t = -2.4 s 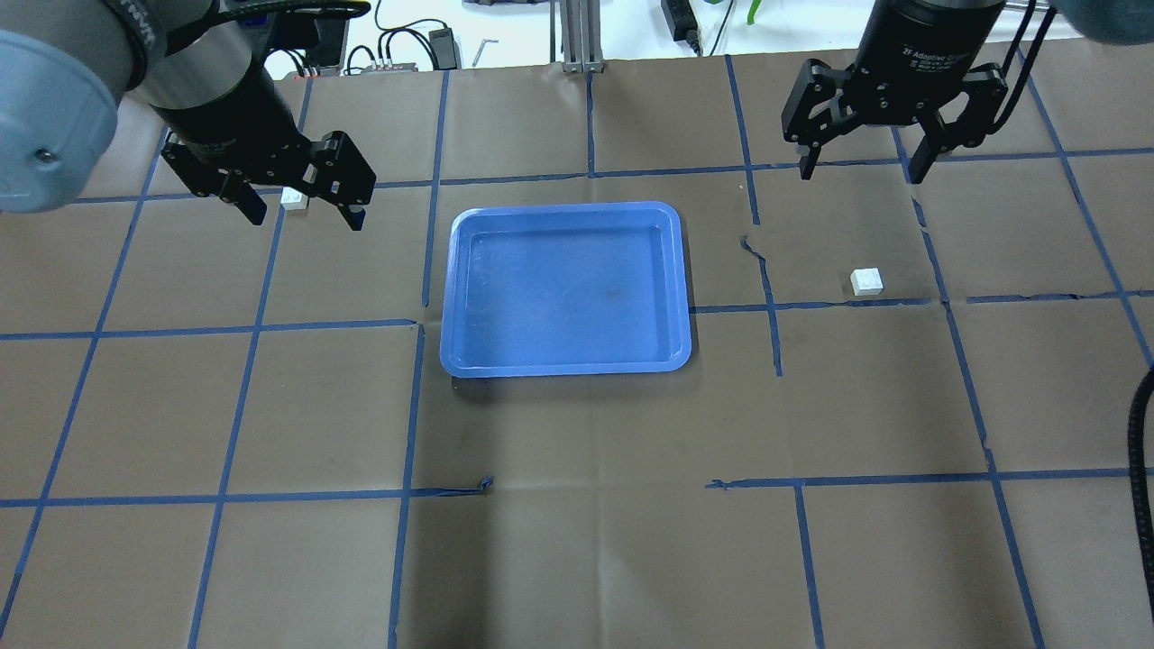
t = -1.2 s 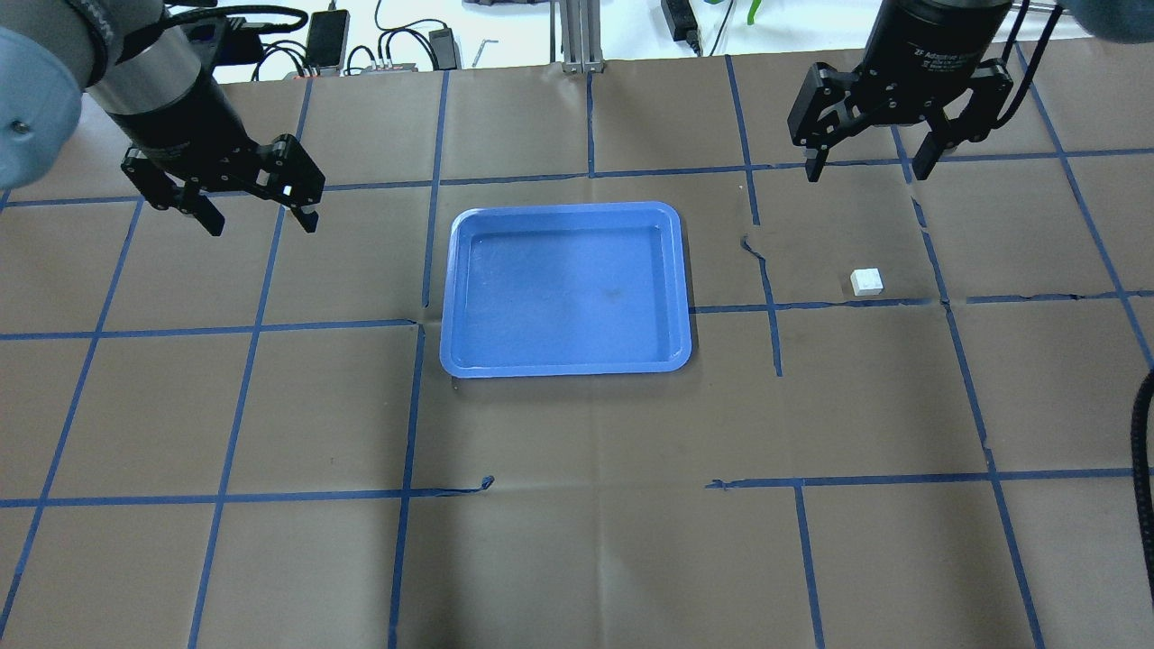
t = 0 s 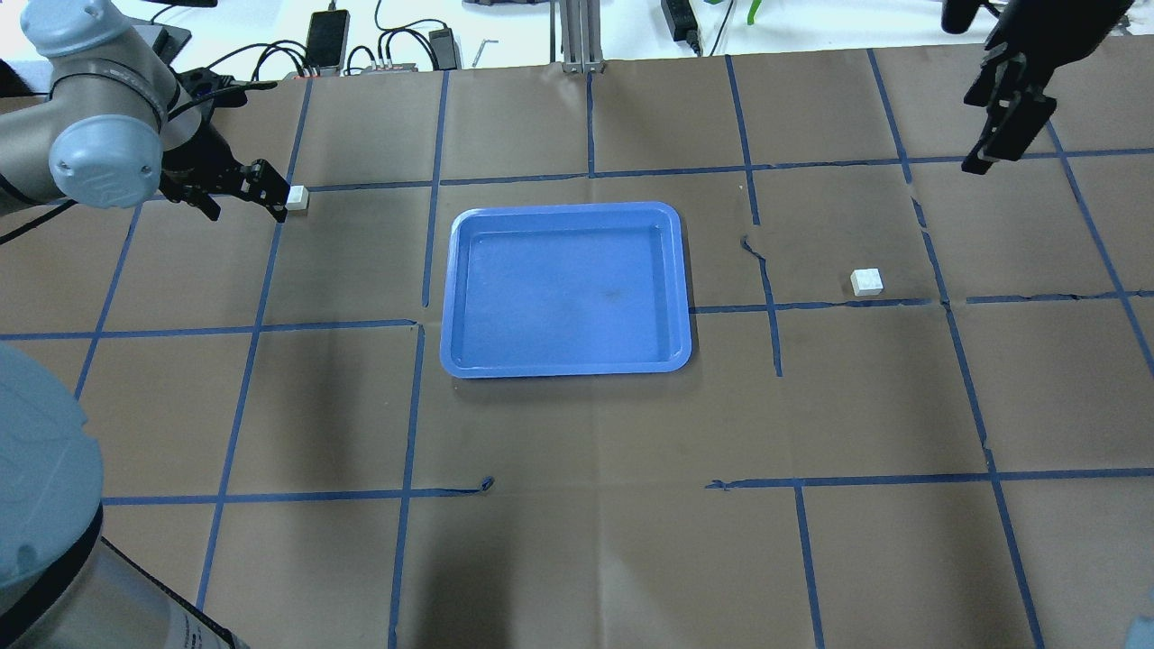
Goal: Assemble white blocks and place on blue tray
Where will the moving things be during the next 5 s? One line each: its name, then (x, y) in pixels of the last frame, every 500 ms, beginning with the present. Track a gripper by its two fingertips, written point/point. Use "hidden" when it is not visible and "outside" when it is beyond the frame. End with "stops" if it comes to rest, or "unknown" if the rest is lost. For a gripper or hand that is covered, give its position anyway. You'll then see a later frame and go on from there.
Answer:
small white block: (296, 198) (296, 198) (296, 198) (296, 198) (296, 198) (296, 198) (347, 206) (431, 218) (514, 230) (530, 262) (546, 293)
small white block: (865, 281) (865, 281) (865, 281) (865, 281) (865, 281) (865, 281) (868, 277) (871, 270) (874, 264) (886, 239) (894, 220)
robot's left gripper: (216, 212)/(278, 214) (231, 201)/(288, 203) (243, 198)/(298, 196) (256, 191)/(308, 188) (271, 195)/(315, 193) (285, 196)/(306, 195) (320, 192)/(340, 193) (419, 212)/(439, 218) (511, 224)/(527, 238) (535, 240)/(540, 260) (549, 275)/(552, 296)
robot's right gripper: (969, 169)/(972, 107) (986, 170)/(963, 108) (949, 205)/(926, 148) (910, 252)/(890, 199) (890, 287)/(870, 235) (885, 303)/(864, 252) (881, 307)/(862, 259) (871, 293)/(863, 273) (878, 276)/(871, 256) (898, 239)/(892, 217) (897, 233)/(891, 210)

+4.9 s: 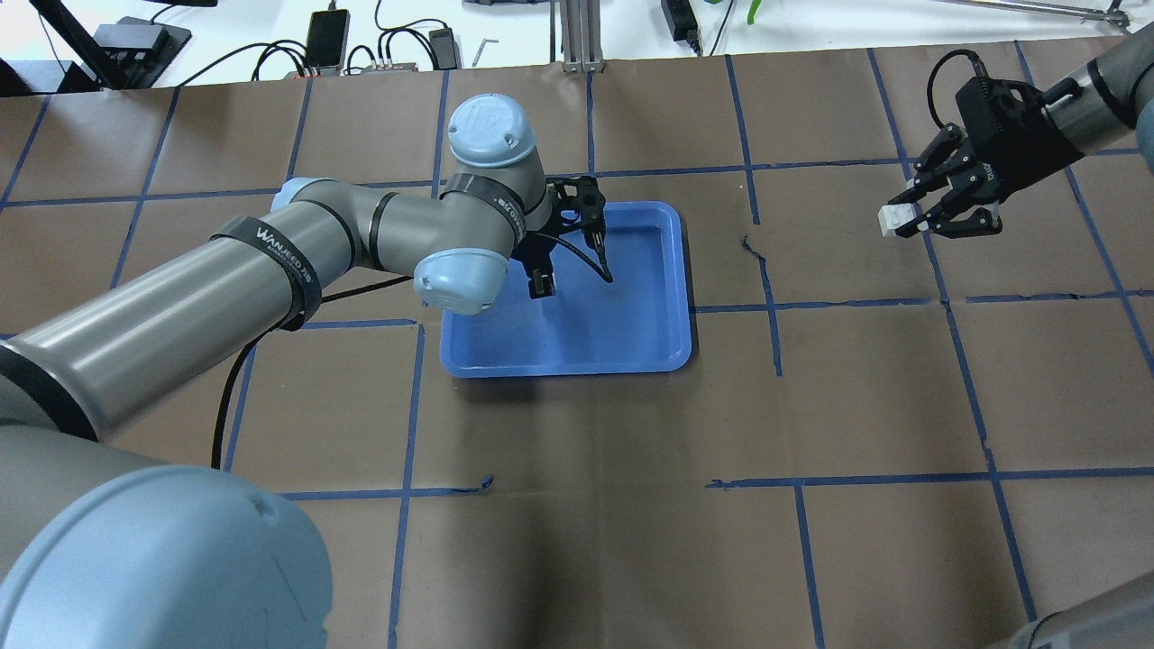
small white block: (539, 287) (558, 304) stops
small white block: (894, 220) (887, 214) (880, 209) (875, 206) (869, 204) (840, 211) (764, 212) (678, 227) (617, 254) (606, 285) (596, 301)
robot's left gripper: (544, 268)/(547, 289) (562, 288)/(565, 309) (565, 294)/(568, 315) (564, 283)/(567, 323) (558, 261)/(563, 317) (518, 240)/(525, 302) (449, 240)/(458, 311) (394, 240)/(411, 314) (300, 221)/(356, 271) (236, 211)/(331, 225) (225, 221)/(325, 219)
robot's right gripper: (898, 233)/(892, 210) (890, 227)/(884, 204) (881, 220)/(876, 196) (875, 216)/(870, 192) (871, 217)/(867, 193) (845, 224)/(841, 201) (771, 225)/(768, 202) (664, 230)/(665, 207) (615, 269)/(617, 248) (603, 297)/(605, 276) (596, 315)/(597, 294)

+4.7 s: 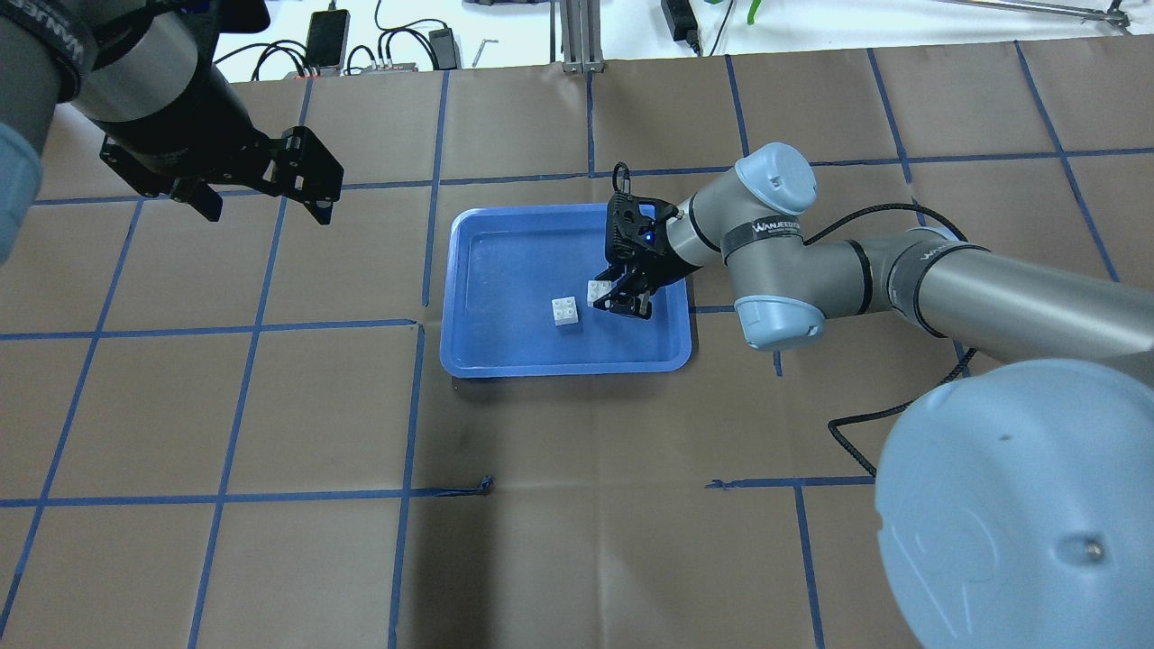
small white block: (600, 294) (593, 306) (591, 306) (590, 306) stops
robot's right gripper: (599, 305)/(600, 284) (593, 318)/(594, 297) (591, 317)/(592, 296) (590, 317)/(590, 296) (588, 317)/(589, 296) (587, 317)/(588, 295) (585, 319)/(586, 297) stops

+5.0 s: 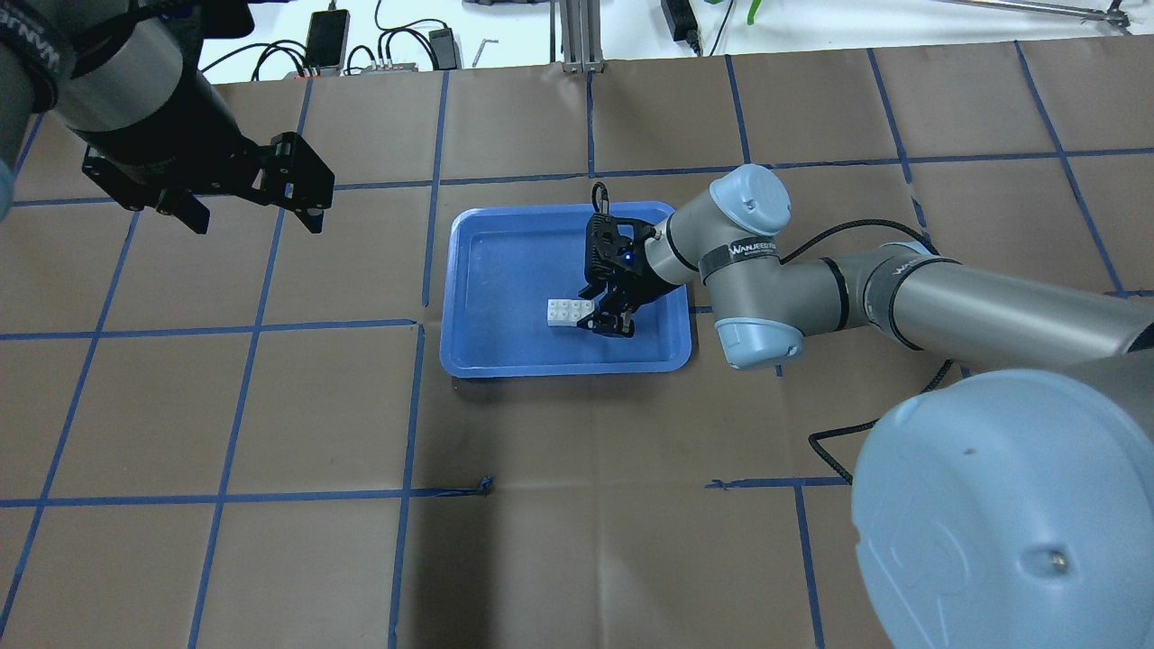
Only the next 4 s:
robot's right gripper: (582, 325)/(584, 297) (583, 328)/(585, 292) (581, 321)/(583, 288) (581, 321)/(583, 286) (587, 314)/(599, 261) (621, 271)/(651, 223) (682, 197)/(737, 162) (769, 165)/(851, 159) (806, 165)/(904, 168)

